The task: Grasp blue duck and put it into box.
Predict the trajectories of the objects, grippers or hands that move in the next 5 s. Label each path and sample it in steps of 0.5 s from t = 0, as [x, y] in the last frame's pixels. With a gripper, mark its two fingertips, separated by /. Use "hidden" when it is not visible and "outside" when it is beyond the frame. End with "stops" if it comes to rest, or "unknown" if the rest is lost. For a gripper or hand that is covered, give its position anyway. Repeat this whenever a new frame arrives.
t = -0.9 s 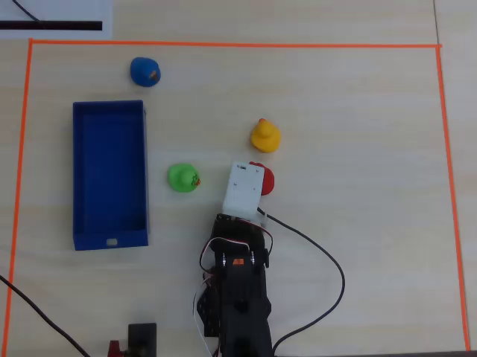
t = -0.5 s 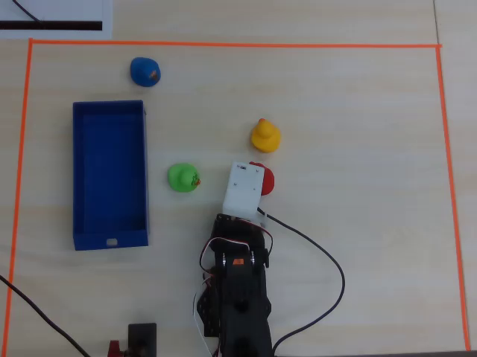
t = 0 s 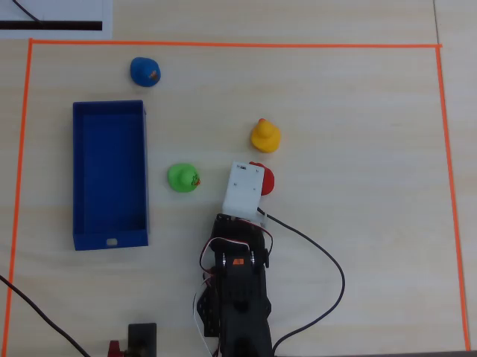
blue rubber duck: [145, 71] [145, 71] [145, 71] [145, 71] [145, 71] [145, 71] [145, 71] [147, 67] [114, 84] hidden [128, 182]
gripper: [234, 220]/[232, 220] [234, 220]/[232, 220] [232, 220]/[230, 220] [232, 220]/[231, 220] [236, 143]/[211, 135] [171, 80]/[143, 71] [161, 78]/[134, 69] [157, 67]/[147, 63] [139, 77]/[132, 74] [104, 170]/[98, 169] [150, 149]/[114, 139]

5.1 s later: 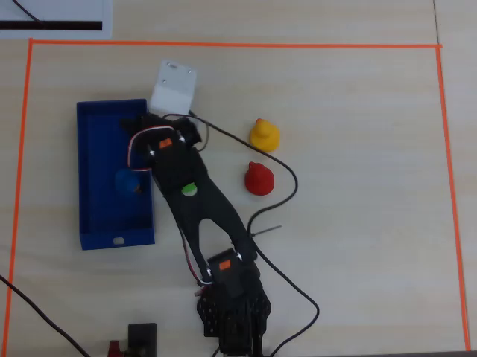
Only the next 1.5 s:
gripper: [163, 134]/[128, 122] [231, 154]/[231, 154] [231, 195]/[231, 195] [234, 220]/[233, 219]

